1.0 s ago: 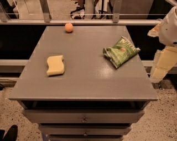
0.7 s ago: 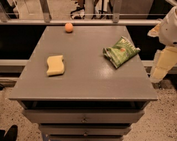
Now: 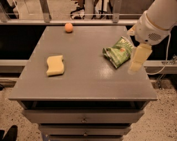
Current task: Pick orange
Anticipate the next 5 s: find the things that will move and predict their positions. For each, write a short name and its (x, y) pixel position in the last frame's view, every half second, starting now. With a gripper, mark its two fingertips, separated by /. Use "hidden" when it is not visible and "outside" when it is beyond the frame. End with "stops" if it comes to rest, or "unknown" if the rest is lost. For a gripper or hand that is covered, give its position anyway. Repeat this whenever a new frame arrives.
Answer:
gripper: (131, 72)/(128, 33) (118, 65)/(117, 28) (108, 56)/(112, 22) (100, 46)/(110, 16) (92, 37)/(104, 13) (85, 32)/(98, 13) (84, 32)/(97, 12) (79, 33)/(93, 15) (67, 35)/(83, 21) (62, 36)/(77, 23) (58, 36)/(74, 24)

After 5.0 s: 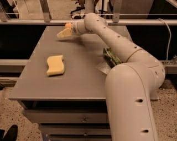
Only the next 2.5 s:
orange: (69, 28) (69, 28) (69, 27) (69, 25) (71, 21) (73, 19)
gripper: (58, 36)/(74, 24) (58, 34)/(73, 24) (62, 31)/(72, 24) (65, 26)/(71, 23) (66, 22)/(73, 19) (67, 20)/(74, 17)

